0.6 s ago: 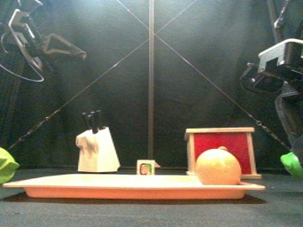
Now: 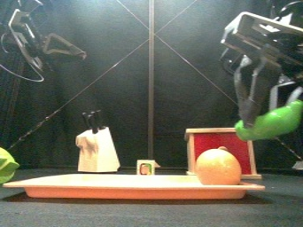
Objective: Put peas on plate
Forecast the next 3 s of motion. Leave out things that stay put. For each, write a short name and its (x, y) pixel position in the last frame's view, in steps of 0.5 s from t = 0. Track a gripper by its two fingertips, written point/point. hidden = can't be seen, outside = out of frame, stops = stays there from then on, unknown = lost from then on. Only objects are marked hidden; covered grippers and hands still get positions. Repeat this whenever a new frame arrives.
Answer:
green toy pea pod: (270, 123) (192, 105) (177, 122) (162, 139) (149, 154) (147, 165) (146, 171)
left gripper: (85, 55)/(84, 59) (84, 57)/(83, 61) (84, 58)/(83, 62) (84, 59)/(82, 63) (83, 60)/(82, 64) stops
right gripper: (247, 127)/(275, 121) (172, 109)/(202, 111) (158, 125)/(187, 129) (143, 140)/(173, 147) (131, 154)/(162, 163) (131, 160)/(162, 172) (131, 164)/(162, 176)

